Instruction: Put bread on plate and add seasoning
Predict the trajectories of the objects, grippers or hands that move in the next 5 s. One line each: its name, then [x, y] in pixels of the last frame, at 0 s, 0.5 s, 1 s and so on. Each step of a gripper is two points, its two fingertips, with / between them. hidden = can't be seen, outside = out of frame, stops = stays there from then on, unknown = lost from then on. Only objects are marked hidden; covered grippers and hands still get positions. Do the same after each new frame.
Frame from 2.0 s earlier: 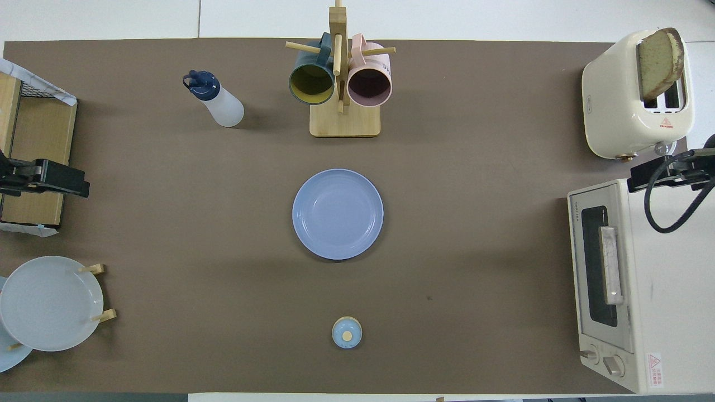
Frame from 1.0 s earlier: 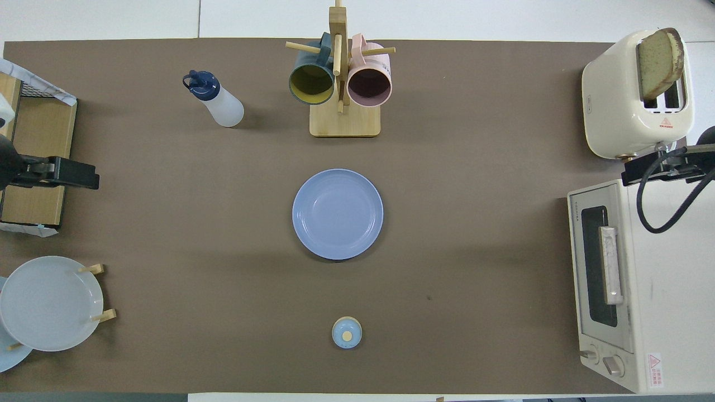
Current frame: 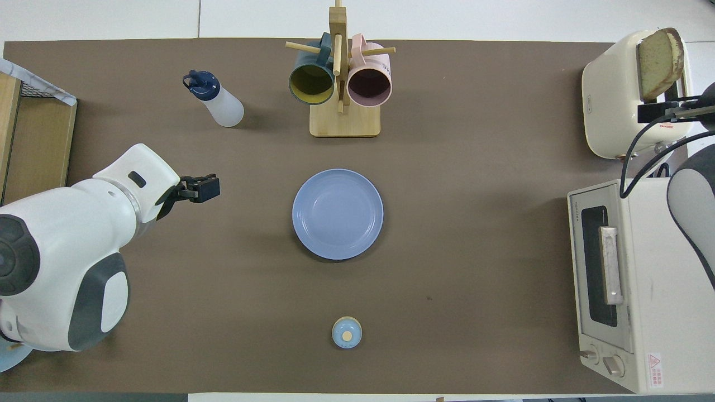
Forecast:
slice of bread: [660, 64] [660, 64] [660, 64] [660, 64] [660, 64] [668, 61] [694, 51] [606, 89] [462, 150] [333, 209] [330, 208]
robot's left gripper: [211, 177]/[163, 176] [241, 183]/[198, 180] [246, 165]/[206, 163] [244, 147]/[205, 146] [242, 133]/[203, 133] [238, 122]/[198, 122] [241, 109]/[201, 112] [231, 103]/[191, 107] [237, 102]/[197, 104] [236, 95]/[195, 98] [236, 95]/[196, 98]
robot's right gripper: [712, 99]/[648, 107] [713, 83]/[653, 92] outside/[665, 81] [706, 63]/[656, 68] [701, 58]/[658, 63] [687, 58]/[680, 59] outside [637, 73]/[631, 76] [482, 140]/[478, 140] [345, 208]/[341, 208] [341, 208]/[338, 207]

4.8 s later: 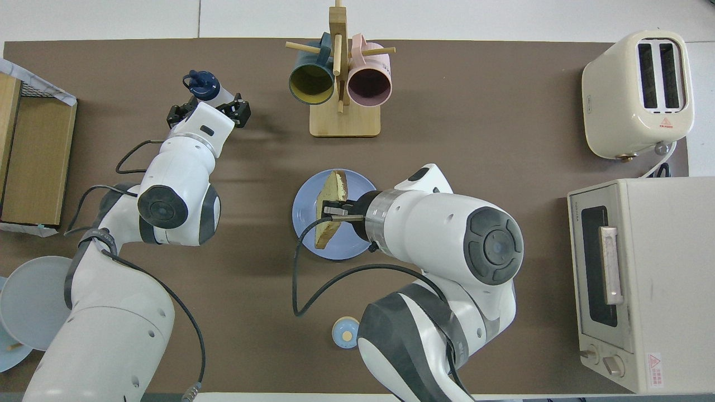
slice of bread: [331, 209] [330, 208] [332, 209] [338, 212] [344, 213] [349, 214] stops
squeeze bottle with blue cap: [216, 99] [216, 99] [216, 98] [216, 96] [210, 86] [200, 68] [192, 60] [182, 82] [174, 125] [176, 187] [195, 232]
robot's left gripper: [236, 95]/[196, 98] [236, 95]/[196, 98] [236, 95]/[196, 98] [227, 93]/[208, 95] [218, 85]/[201, 87] [211, 62]/[193, 65] [201, 54]/[184, 56] [195, 79]/[176, 78] [187, 129]/[167, 123] [186, 195]/[171, 182] [198, 244]/[189, 224]
robot's right gripper: [340, 207]/[336, 206] [338, 211]/[335, 211] [347, 211]/[343, 211] [353, 216]/[350, 216] [364, 213]/[358, 213] [394, 206]/[358, 204] [414, 189]/[375, 186] [419, 170]/[375, 165] [430, 169]/[383, 163] [419, 193]/[366, 179] [382, 209]/[323, 180]

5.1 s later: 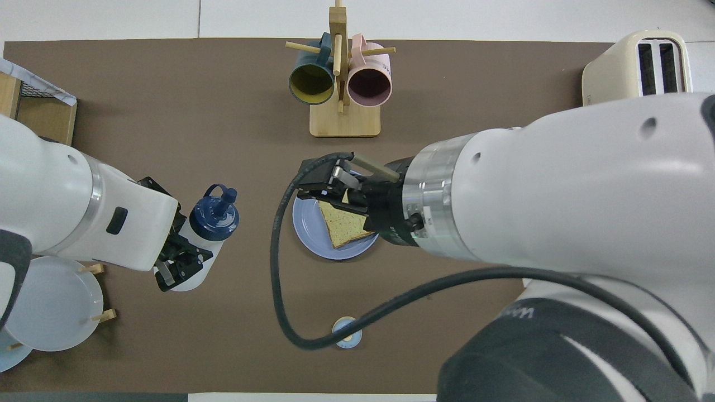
squeeze bottle with blue cap: [200, 240] [203, 263] [201, 274] stops
robot's left gripper: [203, 253]/[195, 233] [201, 280]/[198, 257] [200, 290]/[198, 266] [200, 291]/[199, 267] [203, 292]/[201, 269] stops
robot's right gripper: [365, 221]/[305, 192] [330, 242]/[273, 219] [299, 253]/[244, 236] [281, 244]/[238, 230] [270, 239]/[232, 228] [261, 241]/[235, 234] [252, 236]/[245, 234] [253, 231]/[248, 230] [254, 207]/[251, 205] [279, 199]/[254, 189] [424, 157]/[366, 151]

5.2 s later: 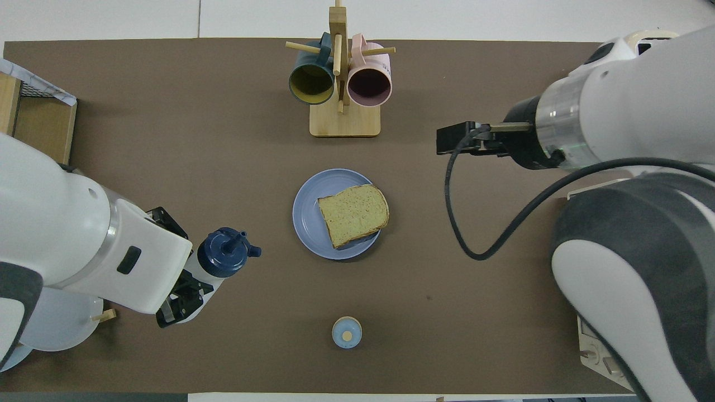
squeeze bottle with blue cap: [204, 275] [199, 261] hidden hidden hidden [273, 221] [270, 220] [266, 219] [266, 215] [290, 236] [283, 232]
robot's left gripper: [204, 288]/[199, 266] [201, 271]/[194, 250] [219, 248]/[212, 229] [262, 238]/[256, 221] [274, 234]/[269, 217] [266, 224]/[262, 208] [257, 225]/[254, 209] [254, 223]/[251, 208] [246, 212]/[244, 196] [285, 246]/[284, 230] [271, 234]/[270, 218]
robot's right gripper: [497, 149]/[441, 147] [603, 165]/[542, 163] [665, 177]/[602, 176] [669, 187]/[606, 185] [669, 185]/[606, 182] [682, 185]/[619, 183] [689, 180]/[627, 182] stops

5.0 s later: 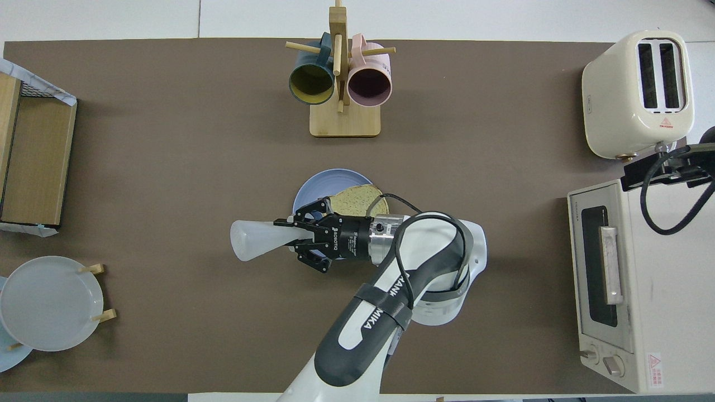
squeeze bottle with blue cap: [286, 234] [248, 202] [290, 234] [290, 235] [241, 190] [286, 223] [282, 227] [227, 218] hidden [45, 164] [48, 136]
robot's left gripper: [275, 238]/[273, 221] [236, 204]/[234, 188] [286, 244]/[286, 228] [281, 240]/[280, 224] [229, 193]/[225, 177] [276, 227]/[275, 211] [277, 231]/[273, 214] [240, 222]/[232, 203] [123, 203]/[103, 183] [50, 172]/[26, 155] [62, 141]/[37, 130]

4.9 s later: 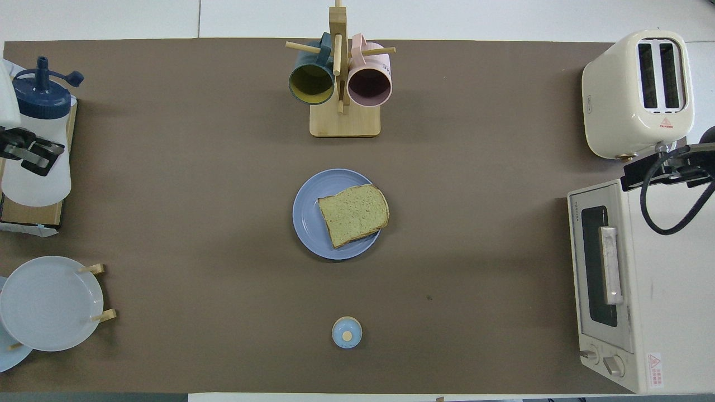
squeeze bottle with blue cap: [38, 140] [85, 123] [121, 116] [158, 122] [184, 126] [201, 128] [206, 128] [211, 131] stops
robot's left gripper: [53, 148]/[28, 135] [99, 130]/[75, 125] [132, 113]/[112, 111] [171, 120]/[153, 119] [200, 120]/[184, 119] [208, 125]/[193, 123] [214, 125]/[199, 123] [219, 127]/[204, 125] [231, 134]/[190, 129] [231, 146]/[192, 140] [227, 161]/[187, 156]

